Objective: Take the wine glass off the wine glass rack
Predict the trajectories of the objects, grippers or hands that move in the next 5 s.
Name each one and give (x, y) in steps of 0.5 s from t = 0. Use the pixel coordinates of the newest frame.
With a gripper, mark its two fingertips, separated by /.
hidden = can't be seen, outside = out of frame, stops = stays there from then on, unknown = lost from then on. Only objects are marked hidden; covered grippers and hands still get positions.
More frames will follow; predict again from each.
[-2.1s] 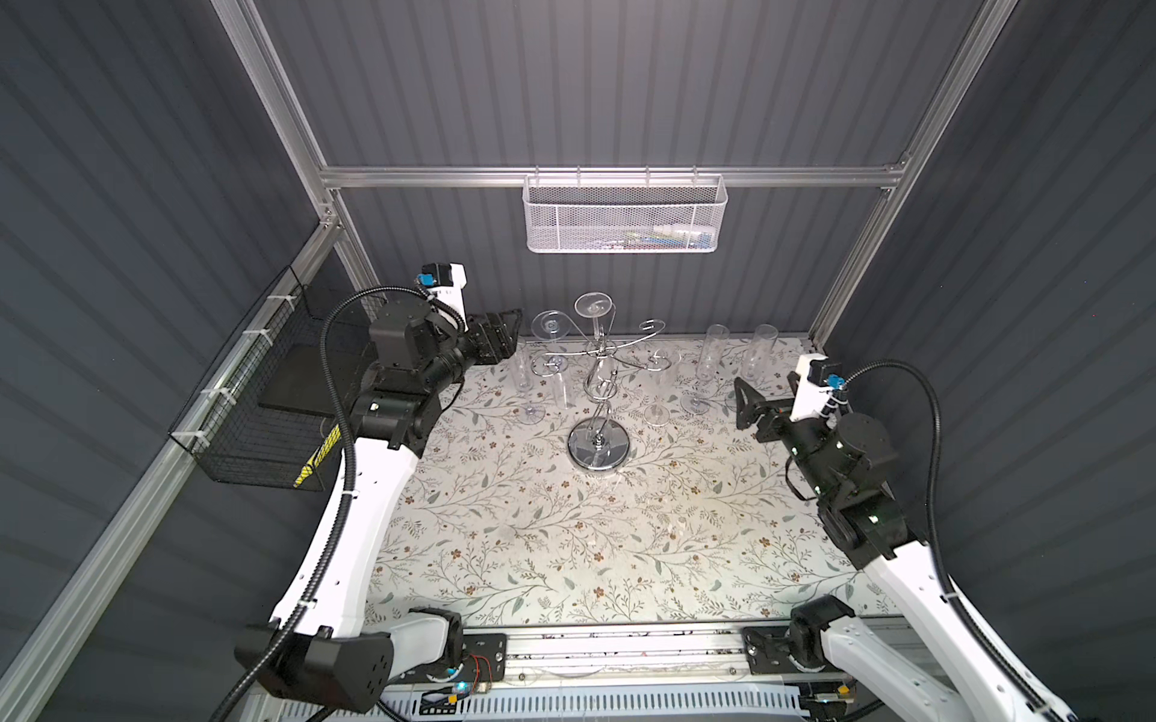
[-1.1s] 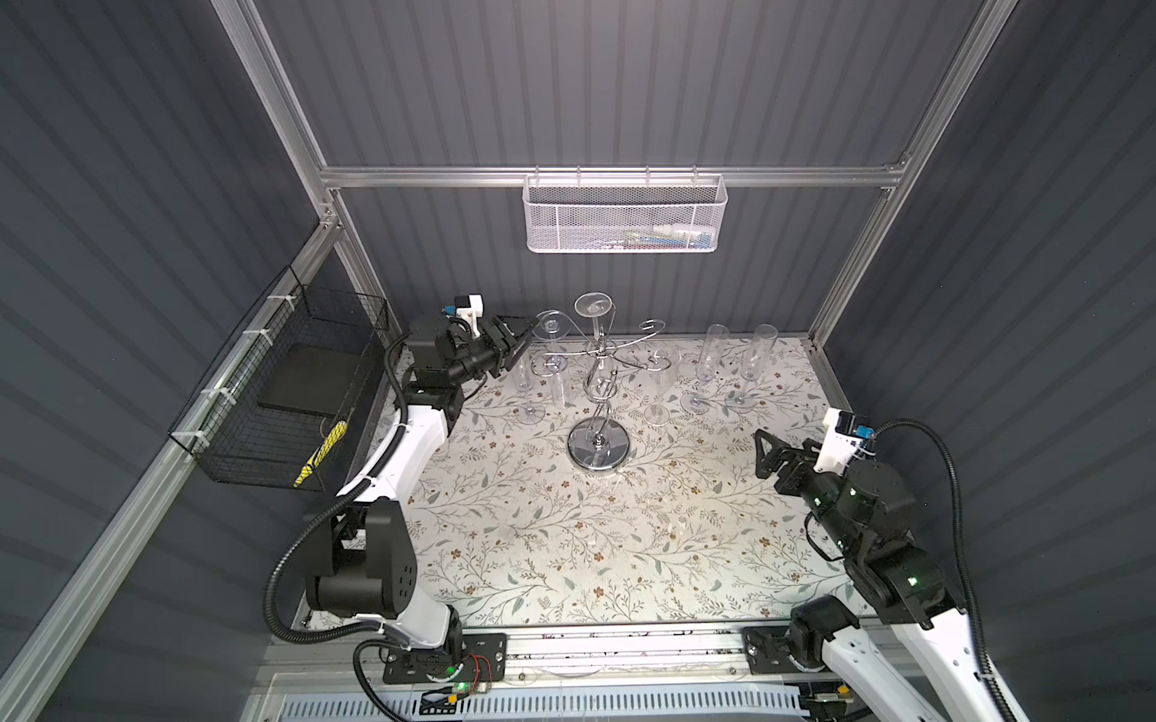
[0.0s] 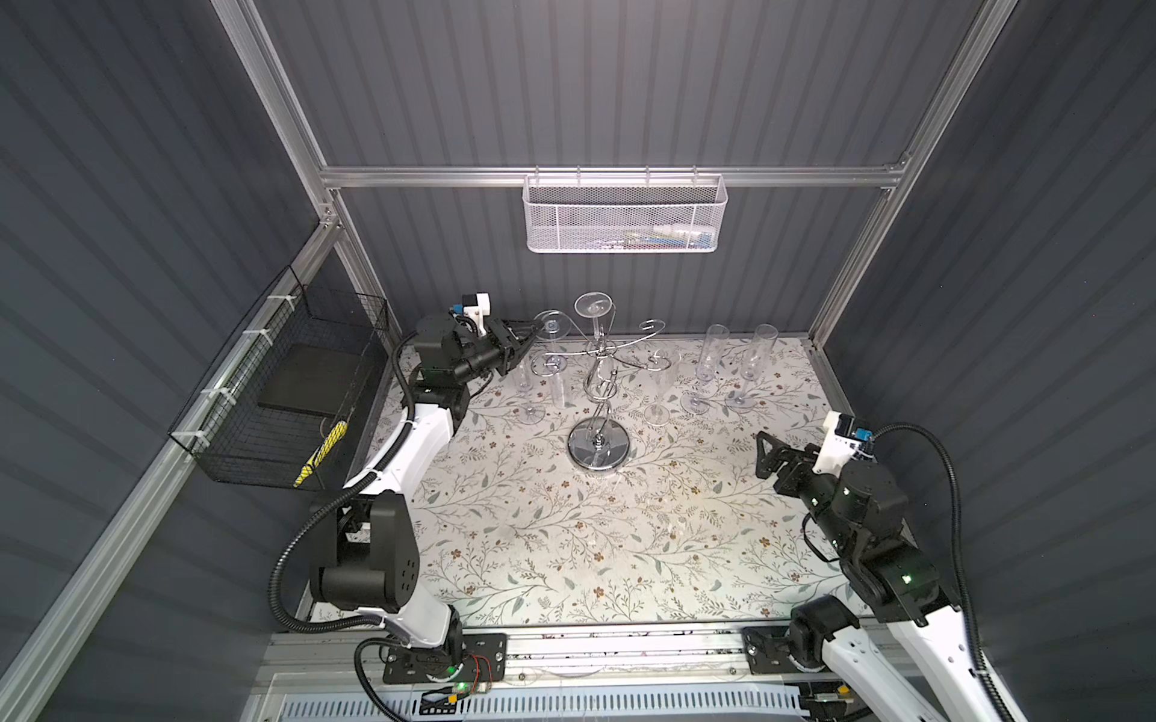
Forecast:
clear champagne flute: (555, 366) (547, 363) (551, 363) (553, 354) (554, 340) (570, 336) (563, 351) (534, 361) (497, 339) (531, 295) (645, 288)
robot's left gripper: (540, 328)/(542, 323) (539, 323)/(539, 321) (544, 319)/(544, 317) (544, 312)/(544, 310) (543, 299)/(543, 297) (558, 301)/(558, 299) (551, 310)/(551, 308) (518, 323)/(519, 321) (491, 316)/(494, 315) (565, 337)/(567, 340) (672, 389)/(673, 394)
robot's right gripper: (761, 434)/(807, 446) (766, 435)/(813, 449) (767, 437)/(814, 451) (769, 440)/(816, 454) (769, 440)/(816, 454) (769, 440)/(816, 454) (767, 441)/(814, 456) (774, 437)/(820, 452) (743, 382)/(780, 382) (699, 325)/(716, 323) (685, 345)/(696, 345)

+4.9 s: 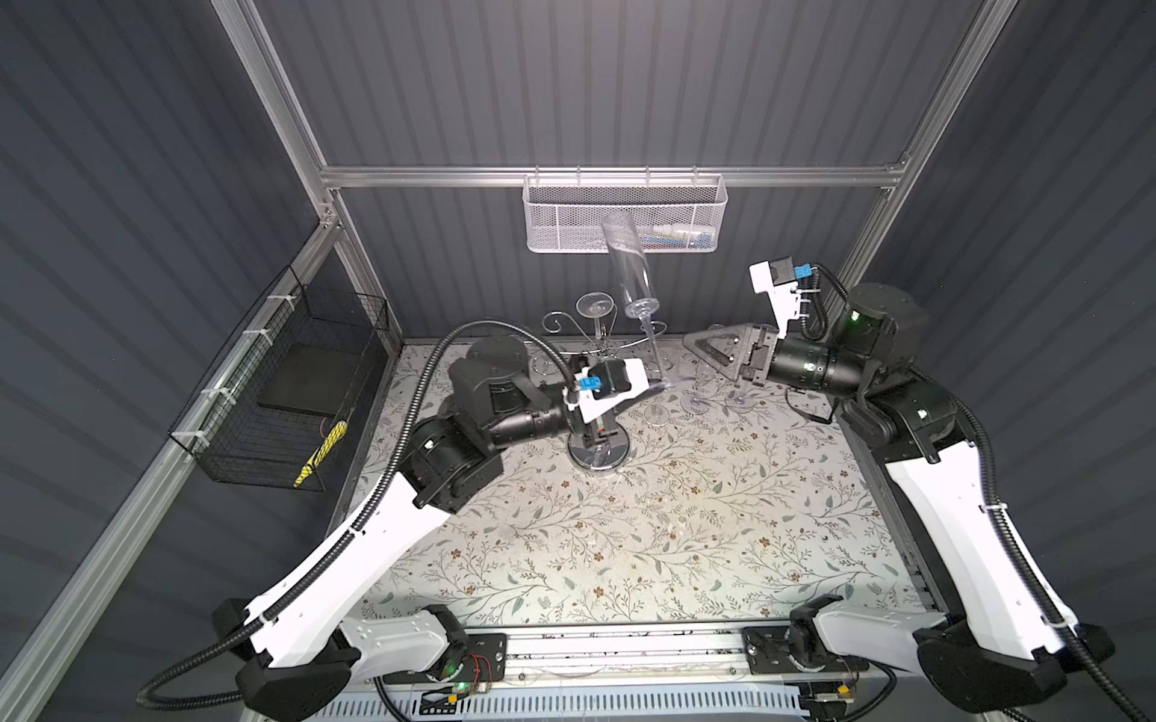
clear champagne flute: (634, 283) (688, 307) (706, 324) (710, 329) (719, 343) (722, 355) (704, 365) (693, 372) (642, 390) (567, 423) (504, 448)
robot's left gripper: (656, 381)/(658, 385) (706, 419)/(706, 423) (714, 430)/(714, 434) (714, 422)/(715, 439) (676, 346)/(711, 392) (683, 325)/(714, 348) (704, 329)/(723, 344) (708, 332)/(721, 344) (661, 351)/(677, 364) (548, 387)/(573, 398) (494, 421)/(521, 422)
robot's right gripper: (684, 340)/(696, 339) (694, 387)/(703, 387) (697, 395)/(702, 395) (699, 398)/(700, 398) (717, 401)/(719, 400) (713, 421)/(715, 418) (694, 429)/(696, 426) (690, 431)/(692, 428) (707, 436)/(744, 397) (744, 424)/(794, 395) (755, 420)/(808, 396)

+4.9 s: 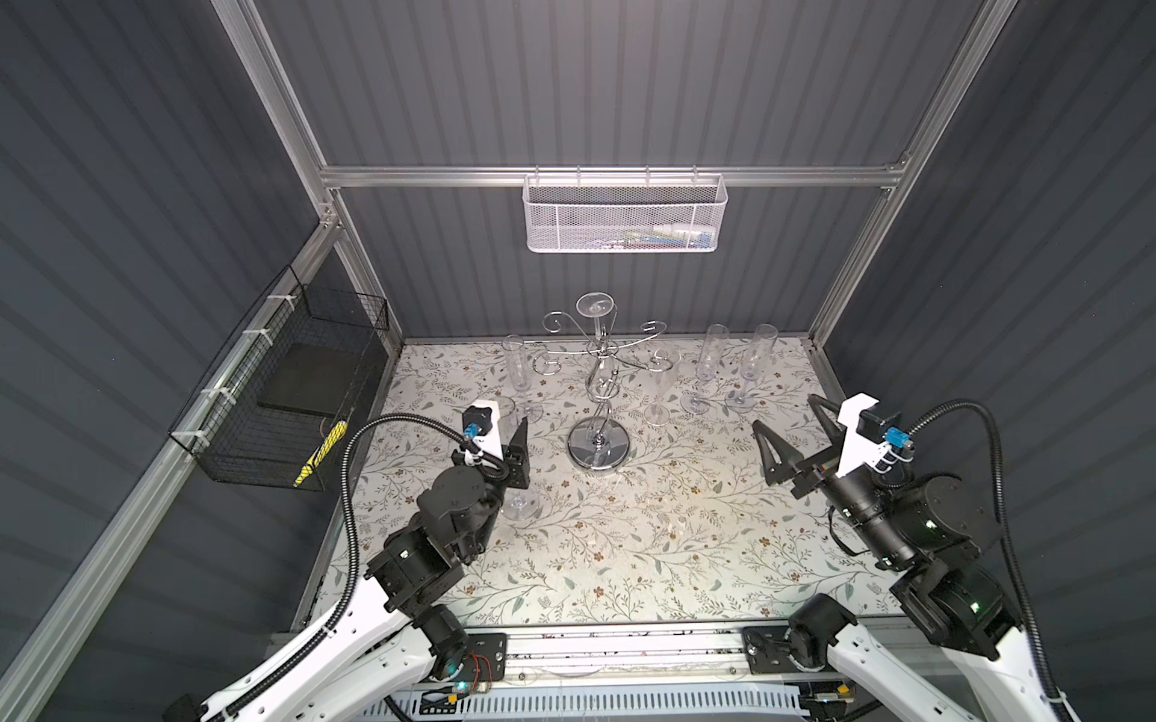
clear champagne flute: (508, 451) (488, 437) (504, 422) (519, 407) stops
robot's left gripper: (499, 418)/(525, 421) (475, 409)/(499, 407) (499, 384)/(520, 385) (516, 377)/(537, 379) (516, 373)/(536, 375) (516, 377)/(537, 379) (509, 379)/(541, 383) (484, 367)/(526, 370) (454, 389)/(500, 389) (451, 417)/(495, 413) (459, 430)/(501, 426)
robot's right gripper: (754, 421)/(808, 396) (756, 416)/(811, 395) (742, 408)/(796, 388) (740, 400)/(795, 380) (743, 399)/(800, 379) (748, 398)/(806, 379) (753, 397)/(811, 379) (773, 371)/(833, 365) (719, 308)/(768, 304) (652, 287)/(676, 290) (624, 284)/(637, 290)

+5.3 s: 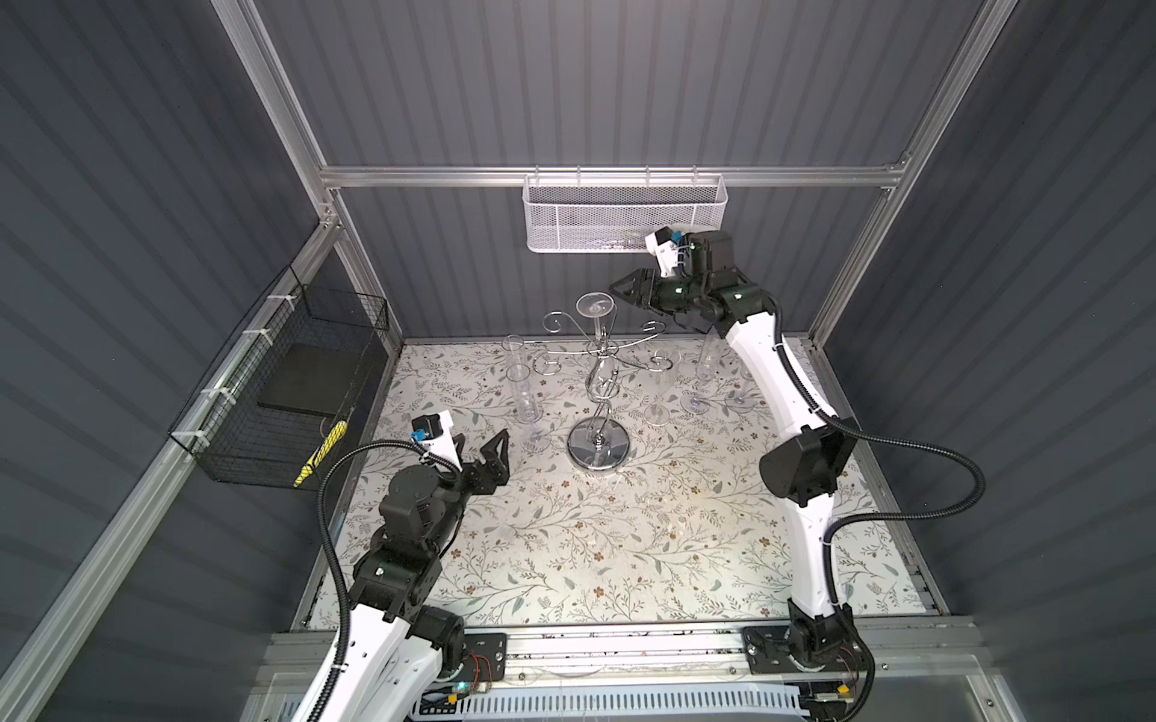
robot's left gripper: (465, 436)/(505, 433) (498, 432)/(534, 438) (512, 426)/(544, 436) (512, 426)/(544, 437) (512, 428)/(544, 438) (515, 429)/(547, 439) (515, 429)/(547, 439) (515, 429)/(547, 439) (517, 424)/(549, 435) (517, 424)/(549, 435) (533, 416)/(561, 430)

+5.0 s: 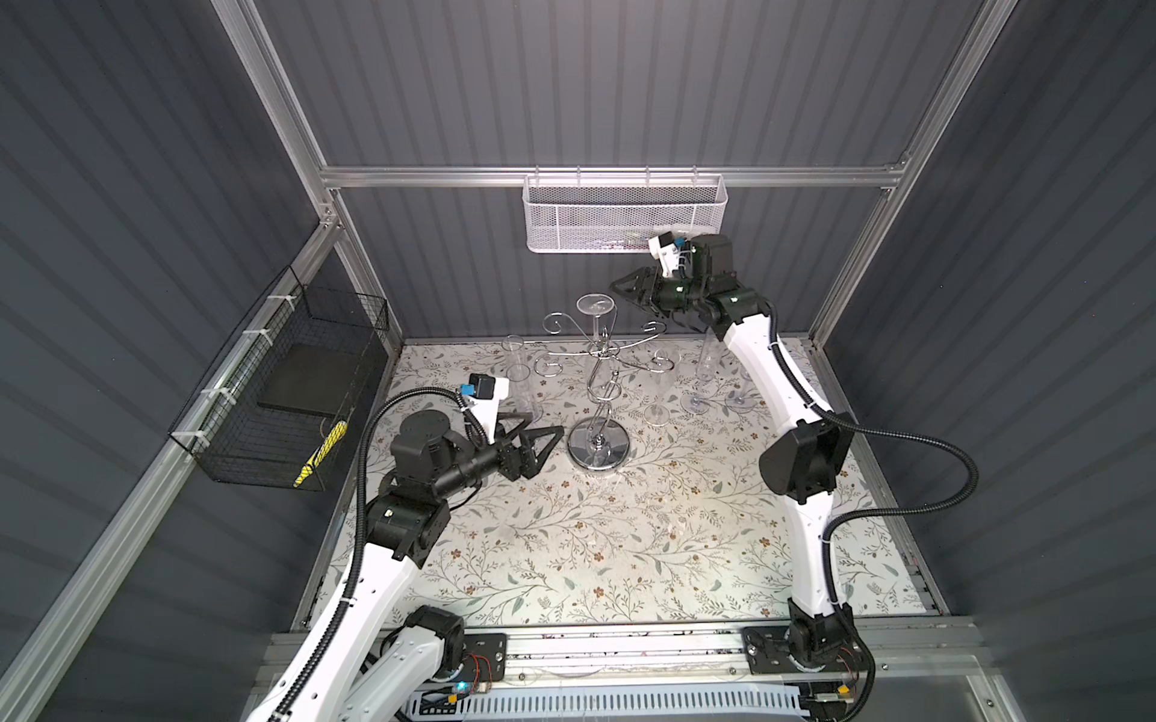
robot's left gripper: (533, 416)/(561, 430) (533, 404)/(562, 419) (537, 406)/(565, 418) (533, 405)/(562, 418) (530, 408)/(560, 421) (530, 410)/(559, 423) (530, 411)/(559, 424) (520, 361)/(553, 378) (549, 289)/(582, 297) (547, 281)/(564, 271) (566, 289)/(576, 278)
robot's right gripper: (608, 287)/(617, 295) (601, 283)/(608, 294) (594, 287)/(601, 297) (588, 293)/(593, 302) (587, 294)/(589, 298) (591, 293)/(592, 294) (594, 292)/(594, 293) (594, 291)/(595, 292) (610, 266)/(618, 278) (651, 275)/(668, 291) (682, 328)/(702, 340)

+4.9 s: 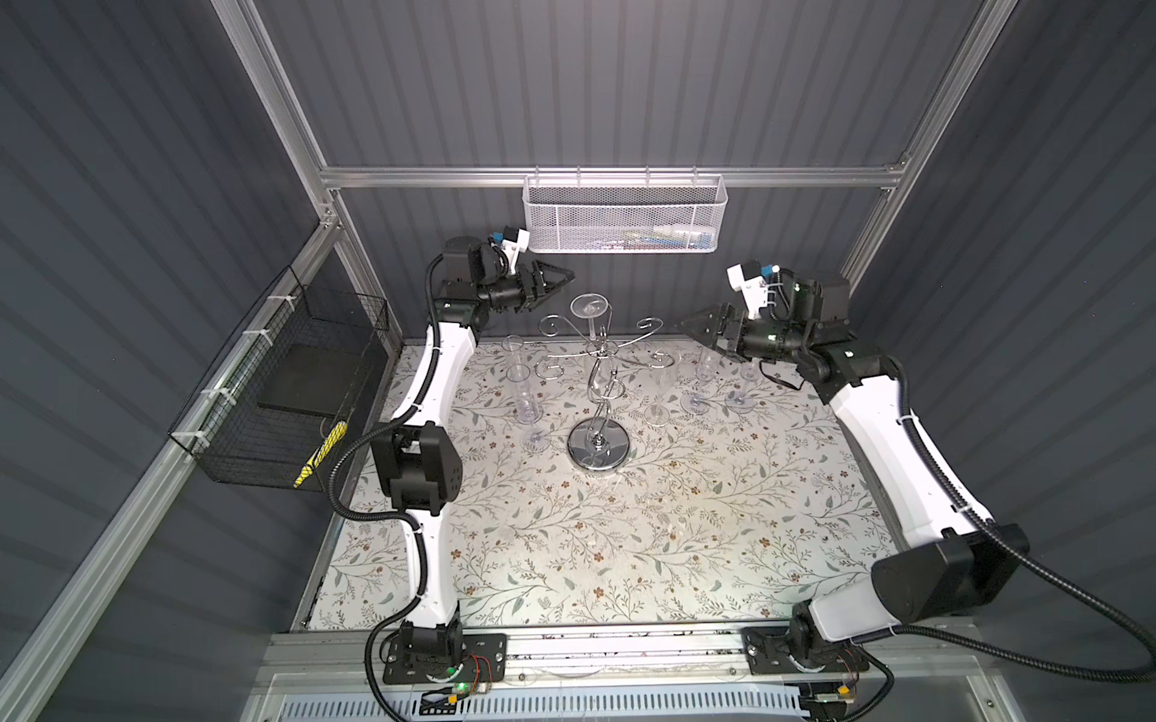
robot's left gripper: (563, 285)/(573, 274) (582, 300)/(590, 291) (583, 305)/(588, 300) (579, 306)/(584, 301) (572, 307)/(579, 303) (565, 303)/(571, 299) (561, 305)/(568, 301) (558, 310)/(567, 305) (562, 313)/(570, 308) (566, 305)/(569, 303) (569, 303)/(570, 302)
robot's right gripper: (676, 323)/(696, 335) (698, 332)/(719, 344) (702, 335)/(723, 348) (705, 336)/(726, 348) (706, 338)/(727, 350) stops

